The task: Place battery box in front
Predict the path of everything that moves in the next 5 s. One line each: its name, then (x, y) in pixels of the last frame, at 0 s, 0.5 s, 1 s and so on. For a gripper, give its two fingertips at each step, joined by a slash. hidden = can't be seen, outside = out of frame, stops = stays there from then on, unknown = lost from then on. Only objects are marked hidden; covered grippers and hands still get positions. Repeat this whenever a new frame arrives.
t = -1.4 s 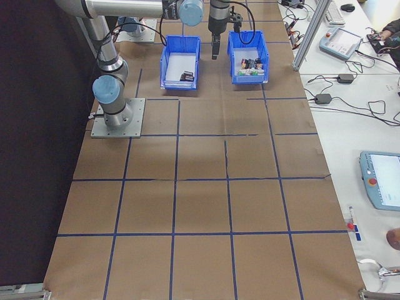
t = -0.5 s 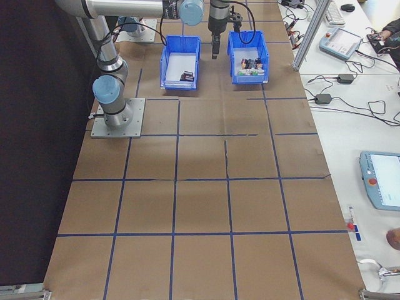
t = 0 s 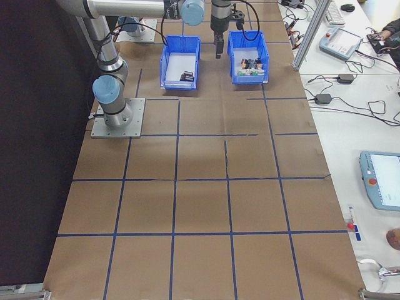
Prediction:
blue bin with black batteries: (181, 62) (181, 62) (181, 62) (181, 62) (181, 62) (181, 62) (181, 62) (181, 62) (181, 62) (183, 60) (192, 50)
blue bin with colorful buttons: (248, 57) (248, 57) (248, 57) (248, 57) (248, 57) (248, 57) (248, 57) (249, 57) (252, 55) (256, 55) (262, 64)
right gripper: (218, 52)/(218, 58) (223, 45)/(229, 51) (227, 38)/(240, 44) (230, 34)/(247, 39) (228, 38)/(245, 41) (225, 42)/(243, 43) (225, 46)/(242, 46) (228, 49)/(241, 49) (234, 45)/(241, 45) (239, 45)/(242, 45) (243, 52)/(246, 52)
left gripper: outside outside outside outside outside (152, 41)/(168, 41) (152, 43)/(168, 43) (153, 47)/(168, 47) (158, 49)/(168, 49) (165, 48)/(171, 48) (177, 37)/(181, 37)

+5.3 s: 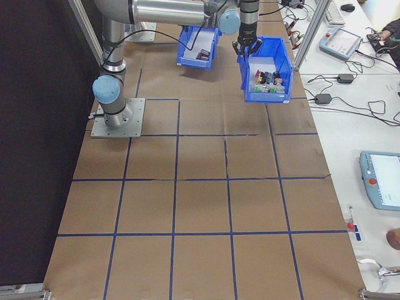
blue bin with black batteries: (198, 44) (217, 40) (235, 36) (243, 42) (247, 51) (251, 58) (249, 59) stops
blue bin with colorful buttons: (265, 69) (254, 85) (243, 101) (236, 105) (231, 106) (225, 107) (217, 105) (208, 101) (199, 87) (193, 77) (193, 71)
right gripper: (246, 57)/(248, 57) (233, 74)/(236, 74) (220, 91)/(223, 91) (213, 95)/(216, 95) (208, 96)/(210, 96) (202, 97)/(204, 97) (194, 95)/(196, 95) (186, 90)/(189, 90) (179, 75)/(182, 75) (173, 65)/(176, 65) (174, 60)/(176, 60)
left gripper: (184, 30)/(187, 30) (200, 24)/(203, 24) (216, 19)/(218, 19) (224, 25)/(226, 25) (230, 35)/(232, 35) (235, 43)/(238, 43) (227, 32)/(236, 32) (221, 24)/(235, 24) outside outside outside

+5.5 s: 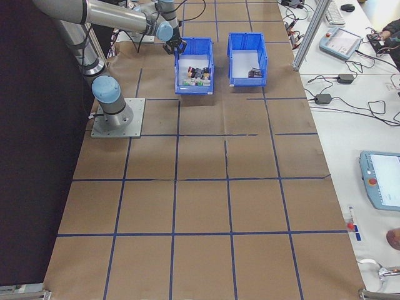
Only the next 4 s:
right gripper: (174, 55)/(177, 55) (173, 56)/(178, 56) (176, 55)/(182, 56) (184, 51)/(193, 54) (192, 46)/(204, 51) (201, 45)/(212, 52) (211, 52)/(215, 58) (216, 56)/(216, 61) (216, 57)/(215, 62)

